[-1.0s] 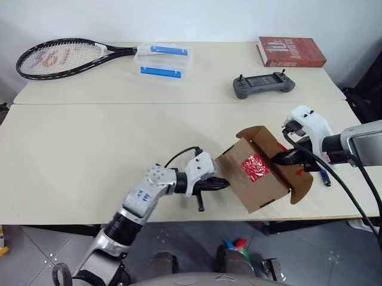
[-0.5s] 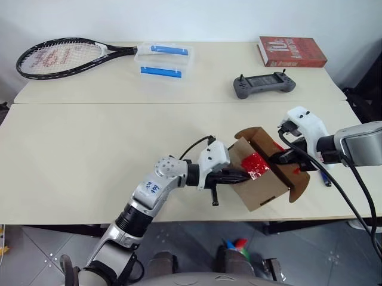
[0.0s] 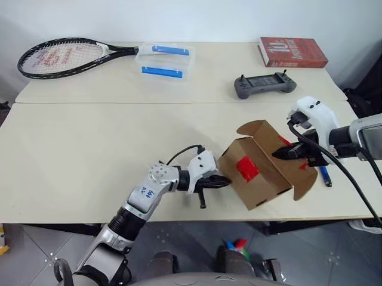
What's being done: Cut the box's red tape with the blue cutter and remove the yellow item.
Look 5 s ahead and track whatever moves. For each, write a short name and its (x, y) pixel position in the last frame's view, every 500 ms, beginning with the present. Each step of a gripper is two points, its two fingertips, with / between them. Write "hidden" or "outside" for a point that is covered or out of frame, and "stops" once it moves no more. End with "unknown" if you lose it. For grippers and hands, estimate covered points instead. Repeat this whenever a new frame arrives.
cardboard box with red tape: (264, 165) (264, 165) (264, 165) (263, 165) (263, 165) (266, 163) (263, 163) (255, 165) (252, 166) (253, 166) (256, 166)
yellow and white plush toy: hidden hidden hidden hidden hidden (255, 175) (239, 175) (230, 176) (224, 176) (226, 176) (229, 176)
left gripper: (232, 182)/(230, 179) (228, 178)/(226, 176) (224, 174)/(222, 172) (237, 169)/(235, 167) (266, 166)/(264, 163) (250, 178)/(248, 175) (225, 181)/(223, 178) (193, 175)/(188, 160) (135, 194)/(128, 173) (164, 180)/(159, 156) (224, 174)/(220, 153)
right gripper: (272, 155)/(273, 153) (269, 156)/(271, 154) (267, 157)/(269, 155) (266, 157)/(268, 156) (267, 156)/(269, 154) (279, 150)/(281, 147) (285, 151)/(287, 149) (292, 142)/(307, 132) (289, 171)/(299, 141) (291, 188)/(296, 148) (293, 195)/(305, 155)

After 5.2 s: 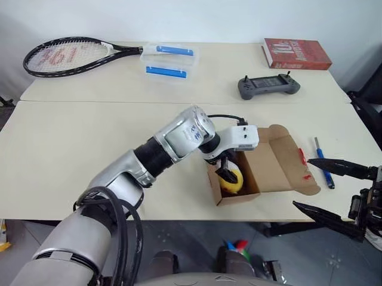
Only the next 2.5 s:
cardboard box with red tape: (258, 166) (254, 165) (250, 163) (248, 163) (251, 164) (246, 163)
yellow and white plush toy: (230, 176) (200, 157) (163, 132) (101, 136) (91, 155) (85, 157)
left gripper: (237, 182)/(233, 165) (204, 160)/(201, 147) (165, 129)/(160, 123) (103, 130)/(95, 128) (94, 148)/(82, 144) (66, 187)/(44, 172)
right gripper: (292, 202)/(307, 161) (278, 196)/(292, 155) (263, 187)/(275, 147) (241, 184)/(248, 145) (226, 178)/(231, 140) (237, 184)/(239, 147)

